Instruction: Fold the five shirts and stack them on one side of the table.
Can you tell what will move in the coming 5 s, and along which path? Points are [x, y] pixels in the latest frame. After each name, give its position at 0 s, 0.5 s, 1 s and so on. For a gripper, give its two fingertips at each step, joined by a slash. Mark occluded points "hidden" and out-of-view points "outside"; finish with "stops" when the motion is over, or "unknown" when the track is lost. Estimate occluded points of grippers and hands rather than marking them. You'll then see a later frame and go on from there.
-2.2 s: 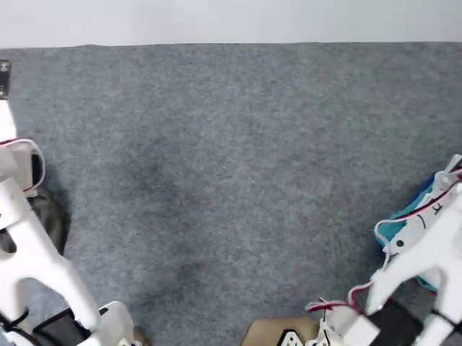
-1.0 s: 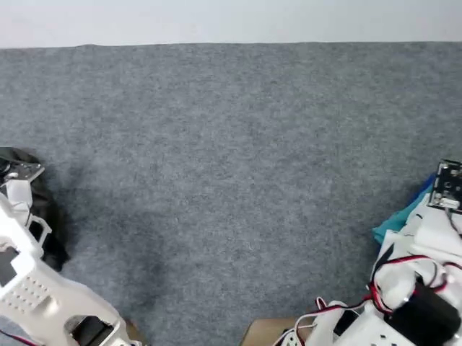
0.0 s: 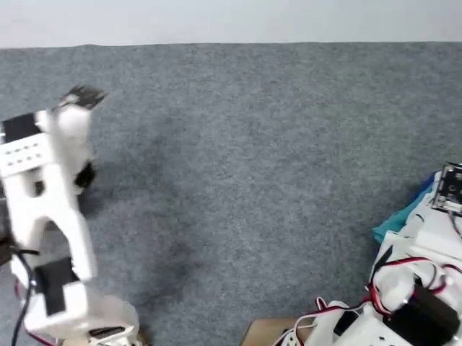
dark olive T-shirt: [18, 207] [57, 207] [84, 207] [91, 206] [98, 204] [103, 203] [103, 203] [103, 203] [103, 203] [103, 203] [107, 198]
left gripper: [76, 166]/[82, 171] [162, 166]/[167, 171] [199, 172]/[205, 178] [164, 188]/[172, 195] [128, 204]/[138, 212] [100, 220]/[112, 230] [85, 236]/[96, 247] [69, 252]/[81, 265] [61, 257]/[79, 274] [60, 261]/[77, 276] [53, 248]/[60, 255]
right gripper: [429, 221]/[443, 221] [428, 222]/[443, 223] [428, 222]/[442, 223] [426, 220]/[440, 220] [425, 218]/[439, 218] [423, 216]/[437, 216] [421, 214]/[435, 214] stops

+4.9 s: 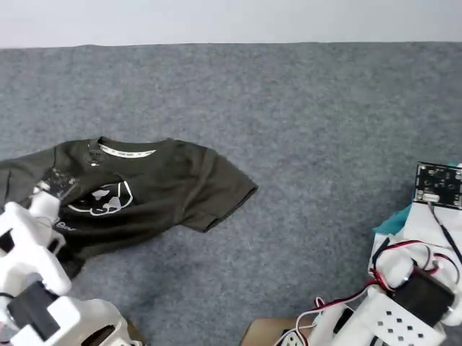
left gripper: [56, 251]/[63, 258] [44, 236]/[51, 243] [33, 223]/[41, 230] [24, 211]/[36, 224] [32, 220]/[48, 239] [50, 244]/[70, 268] [54, 252]/[71, 273] [53, 256]/[66, 272] [53, 260]/[62, 270] [52, 258]/[58, 264] [45, 252]/[51, 257]
right gripper: [419, 212]/[433, 213] [419, 212]/[433, 213] [419, 212]/[433, 213] [419, 212]/[433, 213] [419, 212]/[433, 213] [419, 212]/[433, 213] [414, 211]/[429, 211] [409, 209]/[424, 210] [404, 208]/[419, 208] [326, 181]/[342, 178] [261, 173]/[275, 161]

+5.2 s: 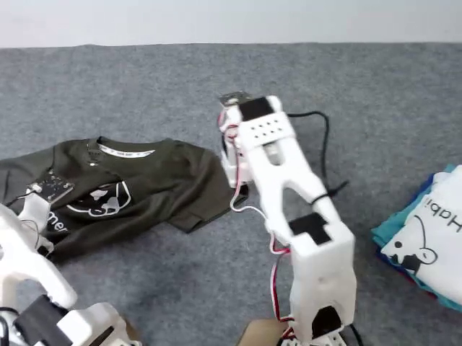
dark olive T-shirt: [105, 193] [105, 193] [105, 193] [103, 192] [124, 171] [152, 145] [173, 148] [206, 159] [227, 216] [222, 249] [210, 209]
left gripper: [42, 249]/[48, 254] [42, 249]/[48, 254] [42, 249]/[48, 254] [36, 239]/[42, 244] [24, 188]/[30, 192] [10, 127]/[17, 129] outside outside outside [9, 192]/[22, 193] [39, 146]/[53, 154]
right gripper: [235, 169]/[248, 154] [204, 166]/[218, 148] [204, 159]/[212, 152] [198, 149]/[205, 144] [241, 112]/[249, 108] [296, 68]/[306, 66] [387, 62]/[401, 58] [448, 75]/[451, 68] outside outside [365, 114]/[380, 107]

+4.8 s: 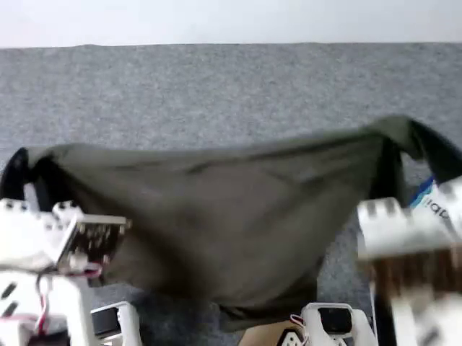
dark olive T-shirt: [214, 215] [206, 202] [205, 198] [205, 181] [206, 157] [206, 143] [204, 143] [201, 144] [202, 148] [203, 158] [202, 171]
left gripper: [23, 150]/[41, 156] [57, 142]/[68, 151] [73, 132]/[82, 141] [99, 94]/[108, 99] [105, 73]/[113, 77] [105, 57]/[113, 61] [102, 57]/[110, 61] [98, 58]/[106, 61] [106, 65]/[114, 69] [113, 84]/[120, 88] [114, 111]/[121, 116]
right gripper: [391, 130]/[410, 122] [337, 98]/[347, 93] [326, 95]/[335, 90] [318, 66]/[327, 62] [313, 37]/[322, 33] [313, 27]/[321, 22] [307, 33]/[316, 29] [302, 40]/[310, 36] [297, 48]/[304, 43] [292, 65]/[298, 61] [288, 89]/[294, 85]

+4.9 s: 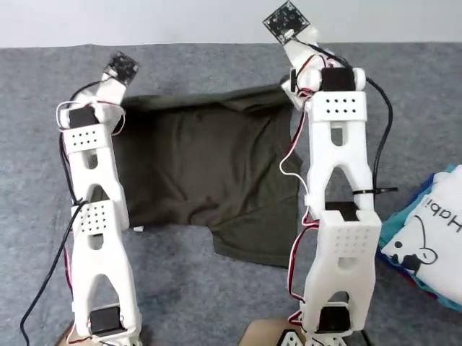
dark olive T-shirt: [202, 168] [202, 179] [201, 186] [200, 191] stops
left gripper: [113, 103]/[120, 107] [103, 121]/[109, 126] [92, 150]/[98, 155] [91, 180]/[96, 185] [89, 193]/[95, 204] [88, 194]/[95, 211] [89, 179]/[97, 198] [103, 164]/[111, 182] [170, 171]/[173, 189] [229, 200]/[229, 218] [263, 228]/[260, 248]
right gripper: [287, 86]/[293, 81] [292, 105]/[297, 100] [296, 160]/[301, 156] [299, 213]/[304, 209] [299, 230]/[306, 219] [298, 226]/[306, 208] [295, 217]/[304, 199] [297, 210]/[307, 192] [328, 202]/[340, 185] outside outside

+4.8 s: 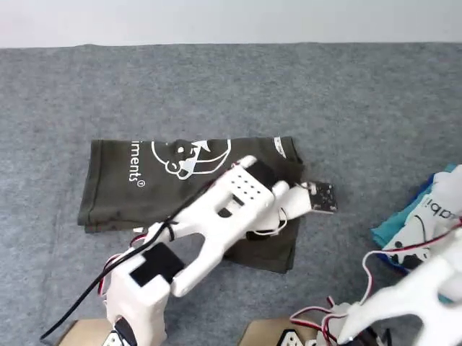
dark olive T-shirt: [200, 193] [200, 193] [200, 193] [200, 193] [200, 192] [197, 189] [192, 184] stops
left gripper: [259, 220]/[257, 239] [269, 241]/[265, 261] [269, 244]/[264, 267] [269, 250]/[265, 267] [269, 256]/[267, 262] [264, 234]/[263, 240] [254, 198]/[254, 204] [251, 187]/[252, 193] [242, 176]/[246, 187] [228, 155]/[235, 173] [229, 156]/[235, 174]

